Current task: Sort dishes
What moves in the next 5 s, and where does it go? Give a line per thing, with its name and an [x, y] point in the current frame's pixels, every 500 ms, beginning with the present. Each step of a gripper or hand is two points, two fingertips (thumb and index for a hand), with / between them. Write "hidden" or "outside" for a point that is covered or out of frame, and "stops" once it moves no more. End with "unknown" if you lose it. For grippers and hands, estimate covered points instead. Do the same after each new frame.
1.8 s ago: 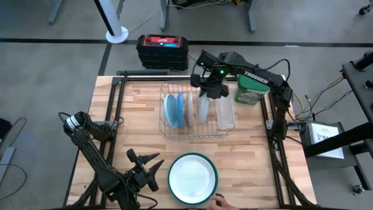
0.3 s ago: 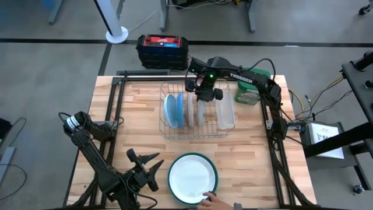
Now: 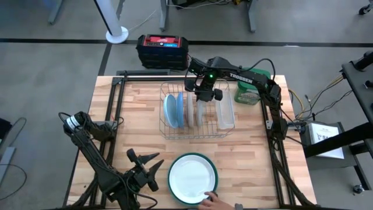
human hand: [210, 199]/[205, 193] [213, 198]/[210, 189] [221, 194]/[216, 195] [229, 196]/[223, 195] [237, 197]/[230, 196] [252, 199]/[242, 200] outside outside outside outside outside
robot's right gripper: [199, 103]/[197, 102] [196, 102]/[192, 100] [197, 102]/[192, 99] [199, 101]/[193, 98] [201, 96]/[195, 91] [207, 88]/[203, 82] [200, 93]/[199, 92] [192, 96]/[192, 96] [193, 97]/[193, 97] [200, 96]/[200, 96] [206, 95]/[206, 95]

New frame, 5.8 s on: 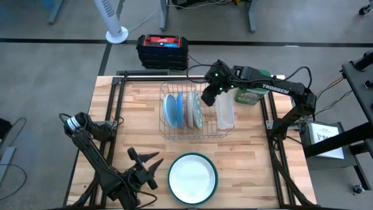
teal polka-dot plate: [197, 109] [197, 109] [197, 109] [197, 109] [197, 109] [197, 108] [197, 107] [197, 106] [197, 105] [198, 101] [198, 101]
wire dish rack: [196, 110] [196, 110] [196, 110] [196, 110] [196, 110] [196, 109] [195, 108] [195, 108] [192, 107] [191, 103] [191, 103]
clear plastic container: [225, 111] [225, 111] [225, 111] [225, 111] [225, 111] [225, 110] [224, 107] [223, 105] [220, 101] [219, 94] [219, 94]
robot's left gripper: [160, 153]/[163, 159] [153, 144]/[156, 150] [148, 144]/[151, 150] stops
robot's right gripper: [203, 93]/[204, 91] [196, 94]/[202, 89] [193, 98]/[200, 93] [192, 97]/[198, 93] [190, 98]/[197, 94] [191, 98]/[194, 96] [193, 96]/[194, 95] stops

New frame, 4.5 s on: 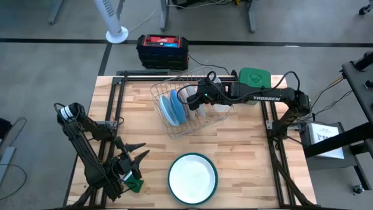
robot's right gripper: [195, 94]/[195, 94] [195, 95]/[195, 95] [195, 95]/[196, 95] [196, 97]/[197, 97] [195, 98]/[198, 97] [196, 99]/[200, 97] [195, 101]/[200, 98] [198, 103]/[203, 100] [201, 106]/[206, 103] [209, 114]/[213, 111] [213, 118]/[214, 117]

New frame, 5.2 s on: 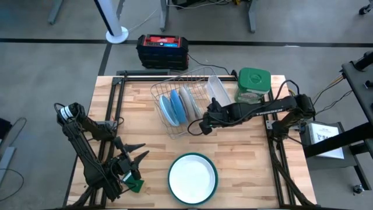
robot's left gripper: [146, 145]/[149, 151] [146, 145]/[149, 151] [150, 138]/[154, 142] [164, 142]/[164, 142] [170, 137]/[170, 137] [170, 136]/[170, 136] [169, 132]/[169, 132] [169, 130]/[169, 130] [168, 130]/[168, 130] [165, 128]/[165, 128] [161, 125]/[161, 125]
robot's right gripper: [211, 120]/[212, 119] [208, 122]/[208, 122] [227, 108]/[227, 108] [242, 106]/[242, 106] [239, 110]/[239, 110] [234, 110]/[234, 110] [237, 108]/[237, 108] [230, 108]/[230, 108] [226, 112]/[226, 112] [222, 116]/[222, 116] [217, 118]/[217, 118]

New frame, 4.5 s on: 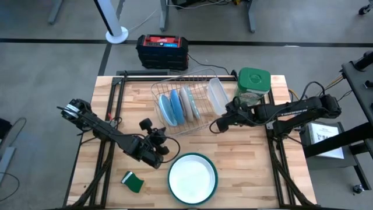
light blue plate: [168, 110] [167, 110] [167, 110] [167, 110] [167, 110] [167, 110] [164, 107] [161, 105] stops
blue plate: [177, 107] [177, 107] [177, 107] [177, 107] [177, 107] [177, 107] [173, 104] [170, 103] stops
robot's left gripper: [165, 128]/[165, 128] [161, 125]/[161, 125] [159, 120]/[159, 120] [164, 134]/[164, 134] [166, 138]/[166, 138] [166, 138]/[166, 138] [162, 133]/[162, 133] [158, 131]/[158, 131] [160, 135]/[160, 135] [166, 153]/[166, 153] [173, 174]/[173, 174]
robot's right gripper: [222, 116]/[222, 116] [217, 118]/[217, 118] [211, 119]/[211, 119] [223, 110]/[223, 110] [236, 112]/[236, 112] [235, 112]/[235, 112] [227, 115]/[227, 115] [223, 117]/[223, 117] [230, 118]/[230, 118] [233, 123]/[233, 123] [229, 148]/[229, 148]

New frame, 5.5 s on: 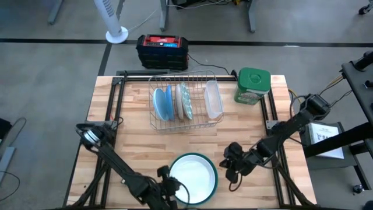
white plate: [192, 179] [192, 179] [192, 179] [193, 179] [194, 179] [196, 179] [197, 178] [198, 175] [199, 172] [200, 168] [201, 166]
large green plate: [193, 179] [193, 179] [193, 179] [194, 179] [196, 179] [198, 179] [196, 179] [197, 176] [198, 173] [198, 171] [198, 169]
robot's left gripper: [180, 185]/[180, 185] [180, 186]/[180, 186] [179, 185]/[179, 185] [180, 184]/[180, 184] [183, 182]/[183, 182] [185, 178]/[185, 178] [185, 176]/[185, 176] [184, 177]/[184, 177] [184, 173]/[185, 174] [178, 174]/[178, 175] [180, 184]/[180, 184]
robot's right gripper: [220, 165]/[220, 164] [214, 171]/[216, 166] [209, 173]/[212, 166] [207, 172]/[210, 166] [207, 167]/[208, 163] [207, 162]/[208, 162] [206, 159]/[206, 158] [207, 155]/[207, 155] [207, 150]/[207, 150] stops

